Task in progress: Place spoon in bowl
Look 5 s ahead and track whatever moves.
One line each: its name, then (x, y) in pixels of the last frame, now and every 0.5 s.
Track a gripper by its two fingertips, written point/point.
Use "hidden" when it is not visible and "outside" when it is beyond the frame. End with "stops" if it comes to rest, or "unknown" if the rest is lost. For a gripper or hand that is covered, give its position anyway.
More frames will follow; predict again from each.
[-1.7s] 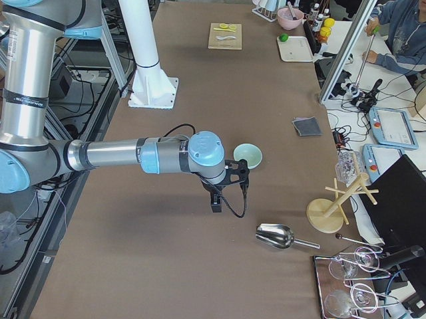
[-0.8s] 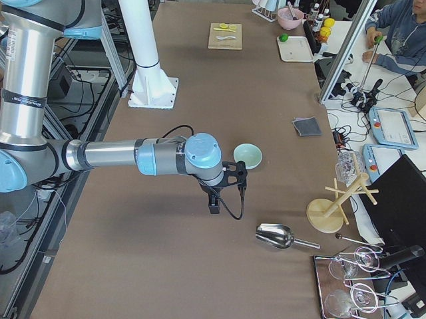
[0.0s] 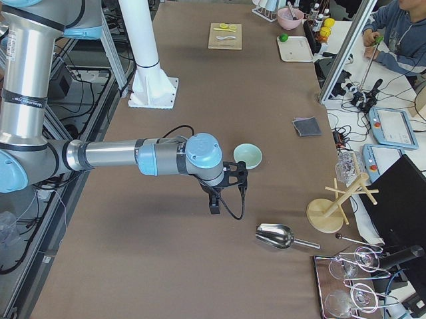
light green bowl: (248, 156) (248, 156) (248, 156) (248, 156) (248, 156) (248, 156) (248, 156) (248, 154) (249, 145) (247, 132) (235, 112)
robot's left gripper: outside/(229, 3) outside/(231, 2) outside/(234, 1) outside/(237, 1) (238, 7)/(237, 10) (238, 17)/(238, 21) (238, 19)/(238, 24) (238, 19)/(237, 24) (238, 20)/(237, 24) (233, 26)/(233, 31) (228, 28)/(229, 33)
robot's right gripper: (217, 184)/(218, 208) (217, 186)/(217, 211) (219, 189)/(219, 214) (220, 184)/(221, 209) (232, 169)/(233, 190) (242, 165)/(242, 185) (244, 158)/(243, 174) (244, 163)/(243, 176) (244, 165)/(244, 168) (246, 135)/(246, 135) (230, 104)/(230, 105)

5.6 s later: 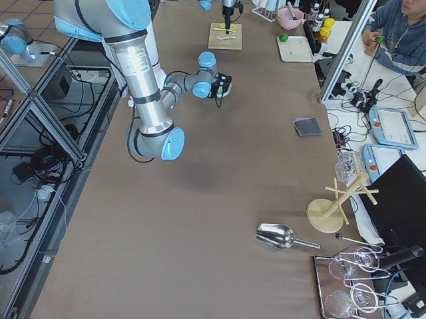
white spoon: (226, 38) (226, 38) (226, 38) (226, 39) (227, 38) (225, 46) (223, 61) (220, 76) (220, 80) (220, 84) (220, 85)
robot's left gripper: (225, 31)/(226, 36) (225, 34)/(226, 38) (226, 37)/(227, 41) (227, 42)/(227, 43) (227, 42)/(227, 42) (232, 47)/(233, 47) (227, 65)/(227, 65) (222, 74)/(222, 75) (222, 65)/(225, 70) (229, 47)/(231, 53) (240, 16)/(238, 23)
robot's right gripper: (216, 97)/(216, 97) (213, 96)/(213, 97) (217, 91)/(213, 99) (221, 87)/(215, 100) (223, 86)/(218, 99) (235, 91)/(229, 105) (239, 116)/(236, 132) (239, 128)/(236, 145) (239, 130)/(236, 147) (241, 138)/(238, 156) (244, 158)/(243, 178)

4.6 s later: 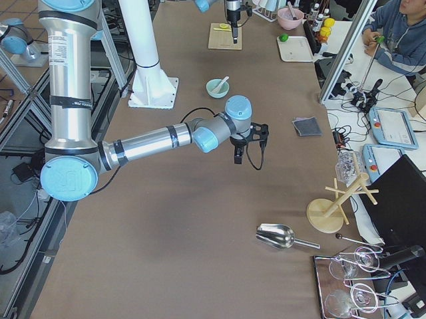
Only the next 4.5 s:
robot's left gripper: (232, 40)/(233, 47) (242, 9)/(239, 15) outside outside outside outside stops
robot's right gripper: (242, 142)/(239, 161) (244, 163)/(243, 185) (239, 177)/(241, 201) (234, 196)/(237, 222) (230, 206)/(233, 233) stops

